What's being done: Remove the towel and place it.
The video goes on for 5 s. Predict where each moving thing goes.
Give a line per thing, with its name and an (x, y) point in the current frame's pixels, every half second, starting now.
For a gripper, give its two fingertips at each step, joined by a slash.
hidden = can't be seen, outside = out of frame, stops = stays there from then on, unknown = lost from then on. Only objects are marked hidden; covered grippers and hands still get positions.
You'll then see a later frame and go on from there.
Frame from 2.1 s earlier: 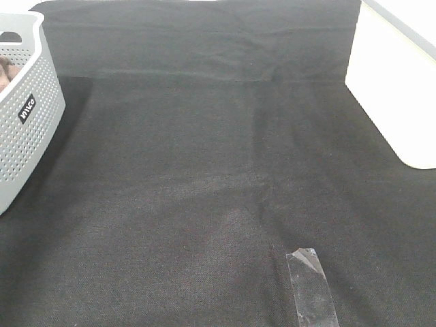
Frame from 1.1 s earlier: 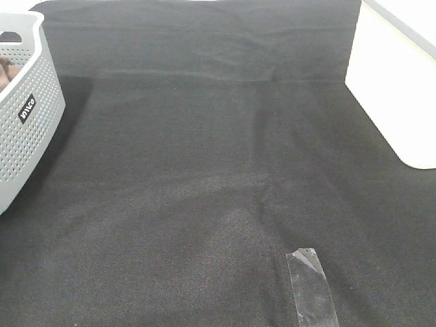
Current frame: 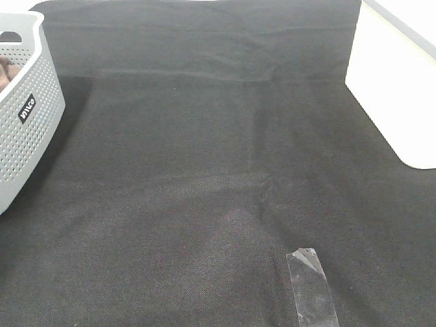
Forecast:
brown towel: (5, 74) (5, 74) (5, 74) (6, 68) (10, 45) (68, 60) (88, 71) (93, 70) (92, 72) (92, 73) (99, 58)
right gripper: outside outside outside outside outside (383, 39)/(350, 75) (269, 28)/(249, 57) (182, 63)/(166, 91) (162, 79)/(152, 98) (142, 95)/(138, 105) (154, 66)/(151, 72)

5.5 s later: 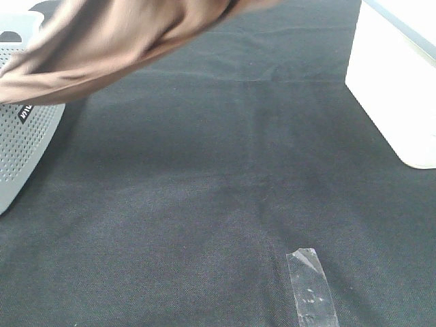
brown towel: (112, 40) (128, 54) (226, 68) (233, 67) (228, 63) (221, 59) (212, 46) (222, 42) (227, 44) (227, 46) (226, 48)

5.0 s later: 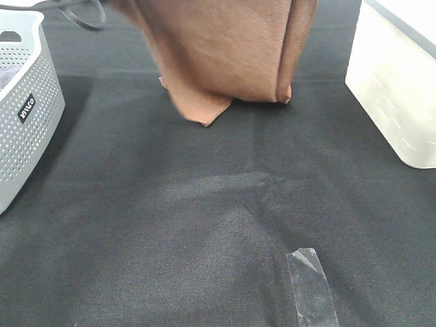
brown towel: (226, 48) (214, 58) (212, 68) (227, 82) (219, 121) (218, 158) (218, 195) (217, 231) stops
left gripper: outside (108, 67)/(103, 68) (91, 88)/(85, 89) (66, 109)/(60, 110) outside outside outside outside outside outside outside
right gripper: outside outside outside (352, 32)/(358, 36) (369, 88)/(375, 93) outside outside outside outside outside outside

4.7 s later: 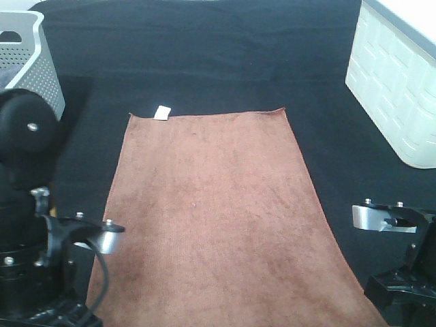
left gripper: outside outside outside (141, 274)/(75, 238) (134, 197)/(77, 182) (128, 125)/(80, 129) (136, 122)/(93, 126) (144, 121)/(104, 125) (150, 127)/(112, 134) (159, 126)/(126, 133) (162, 129)/(147, 133)
right gripper: outside outside outside (356, 252)/(410, 245) (334, 163)/(382, 164) (313, 82)/(355, 89) (293, 101)/(330, 109) (276, 117)/(309, 125) (273, 121)/(304, 129) (271, 121)/(299, 127) (271, 122)/(285, 124)

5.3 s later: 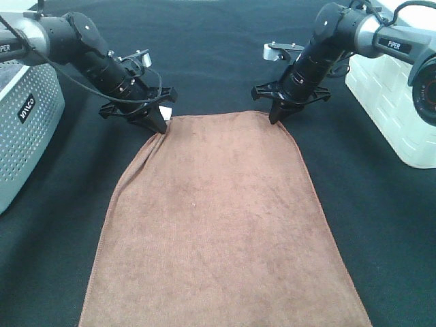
brown towel: (220, 232) (222, 225) (224, 215) (223, 199) (223, 199) (223, 203) (223, 206) stops
left gripper: (165, 131)/(161, 133) (163, 107)/(160, 110) (165, 74)/(161, 77) (164, 44)/(160, 50) (165, 46)/(161, 51) (168, 63)/(163, 68) (171, 70)/(166, 75) (171, 73)/(166, 80) (173, 66)/(166, 74) (175, 43)/(167, 52) (142, 15)/(136, 20)
right gripper: (272, 123)/(275, 123) (272, 97)/(275, 98) (272, 62)/(276, 64) (274, 38)/(278, 42) (275, 41)/(279, 47) (274, 54)/(277, 59) (275, 61)/(278, 66) (276, 66)/(281, 72) (275, 60)/(283, 64) (276, 39)/(287, 36) outside

